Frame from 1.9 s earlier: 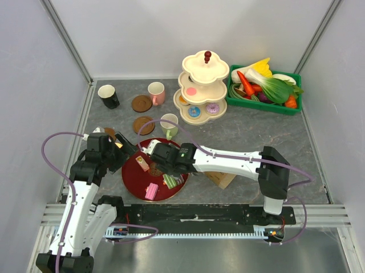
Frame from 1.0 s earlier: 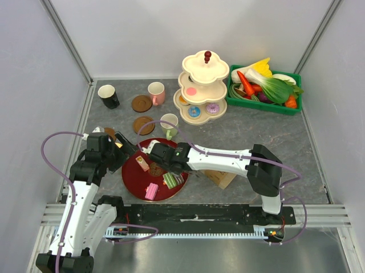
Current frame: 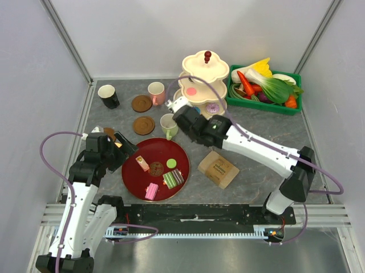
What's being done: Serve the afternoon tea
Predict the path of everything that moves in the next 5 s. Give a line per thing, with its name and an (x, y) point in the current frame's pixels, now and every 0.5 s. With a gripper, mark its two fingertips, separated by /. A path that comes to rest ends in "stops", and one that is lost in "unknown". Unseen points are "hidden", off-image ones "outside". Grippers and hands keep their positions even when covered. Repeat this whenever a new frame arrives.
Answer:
metal tongs: (197, 131) (205, 109) (210, 105) (213, 104) (207, 132) (203, 145) (201, 143) (201, 142) (202, 142) (204, 140) (206, 140)
robot's right gripper: (192, 131)/(199, 125) (205, 110)/(212, 106) (211, 107)/(218, 103) (210, 108)/(221, 102) (200, 116)/(211, 108) (196, 131)/(209, 121) (204, 150)/(221, 138) (202, 146)/(218, 137) (201, 148)/(216, 139) (204, 144)/(213, 139) (206, 140)/(217, 134)

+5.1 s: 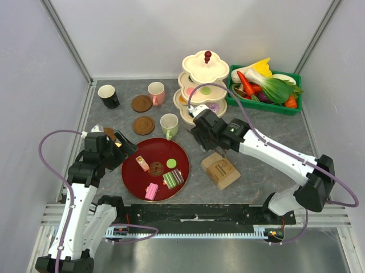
metal tongs: (207, 139) (185, 169) (180, 172) (181, 173) (184, 172) (186, 172) (187, 161) (189, 150) (226, 120) (239, 107) (231, 100)
robot's right gripper: (203, 145)/(214, 138) (183, 173)/(191, 162) (183, 179)/(190, 168) (185, 179)/(193, 168) (188, 179)/(195, 169) (190, 180)/(196, 171) (188, 172)/(193, 165) (186, 153)/(192, 147) (226, 118)/(234, 116) (239, 111)/(247, 111) (228, 104)/(235, 102)

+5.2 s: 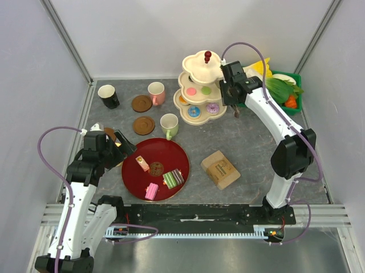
metal tongs: (228, 97) (227, 98) (227, 99) (218, 119) (188, 153) (164, 177) (159, 177) (157, 177) (157, 177) (161, 174) (178, 154)
robot's left gripper: (119, 159)/(135, 147) (119, 159)/(135, 147) (119, 159)/(135, 147) (119, 159)/(135, 147) (118, 161)/(134, 149) (116, 164)/(132, 152) (110, 164)/(128, 152) stops
robot's right gripper: (226, 103)/(233, 101) (222, 103)/(231, 100) (224, 107)/(235, 104) (221, 121)/(233, 117) (182, 162)/(191, 154) (161, 181)/(168, 171) (157, 179)/(164, 169) (156, 180)/(163, 172) (158, 180)/(163, 172) (160, 176)/(164, 171) (180, 159)/(185, 156)

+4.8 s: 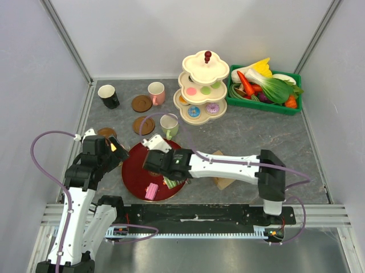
metal tongs: (169, 168) (194, 124) (202, 80) (203, 78) (202, 78) (204, 76) (205, 84) (185, 153) (173, 184) (171, 187) (173, 181)
pink layered cake slice: hidden (177, 100) (187, 57) (190, 60) stops
robot's left gripper: (110, 165)/(127, 153) (113, 162)/(130, 150) (113, 138)/(131, 128) (113, 134)/(131, 126) (113, 134)/(131, 126) (113, 134)/(131, 126) (112, 135)/(130, 128) (113, 143)/(132, 135) (113, 149)/(132, 141) (113, 150)/(131, 143) (114, 152)/(132, 144)
robot's right gripper: (173, 165)/(178, 161) (191, 132)/(197, 130) (202, 86)/(207, 83) (202, 82)/(208, 79) (199, 84)/(209, 80) (201, 82)/(212, 78) (204, 82)/(216, 77) (184, 151)/(194, 143) (178, 193)/(182, 181) (174, 192)/(177, 180) (175, 188)/(179, 179)

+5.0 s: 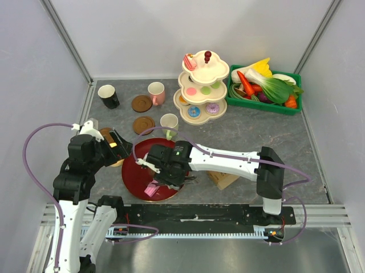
metal tongs: (173, 181) (171, 179) (168, 180) (166, 182) (163, 186) (161, 188) (160, 188) (163, 178) (178, 136) (207, 91) (213, 90)
pink roll cake: (152, 188) (143, 181) (142, 180) (142, 180) (142, 180) (142, 180) (141, 180) (144, 168) (160, 116) (194, 62) (201, 64)
robot's right gripper: (175, 188)/(179, 179) (176, 185)/(178, 182) (170, 187)/(175, 180) (163, 192)/(171, 186) (161, 193)/(170, 189) (159, 196)/(168, 193) (158, 196)/(166, 194) (160, 193)/(165, 192) (169, 163)/(174, 162) (204, 92)/(208, 93) (210, 96)/(214, 97)

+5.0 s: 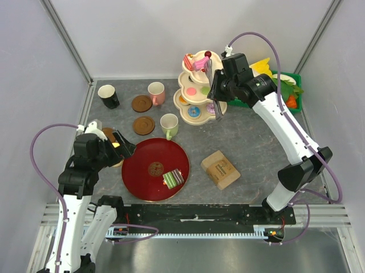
metal tongs: (213, 89) (214, 94) (217, 92) (217, 103) (189, 149) (179, 189) (174, 195) (173, 194) (171, 194) (168, 190) (185, 168)
pink roll cake: (201, 64) (201, 72) stops
green and brown striped cake: (173, 179) (173, 179) (173, 179) (173, 179) (173, 179) (173, 179) (173, 179) (174, 178) (173, 176) (166, 173) (171, 152)
robot's right gripper: (210, 96)/(214, 97) (208, 101)/(216, 102) (211, 98)/(222, 99) (223, 101)/(234, 101) (188, 161)/(197, 154) (188, 197)/(192, 186) (188, 196)/(191, 185) (188, 198)/(190, 187) (189, 194)/(190, 186) (182, 189)/(184, 184) (188, 173)/(191, 169)

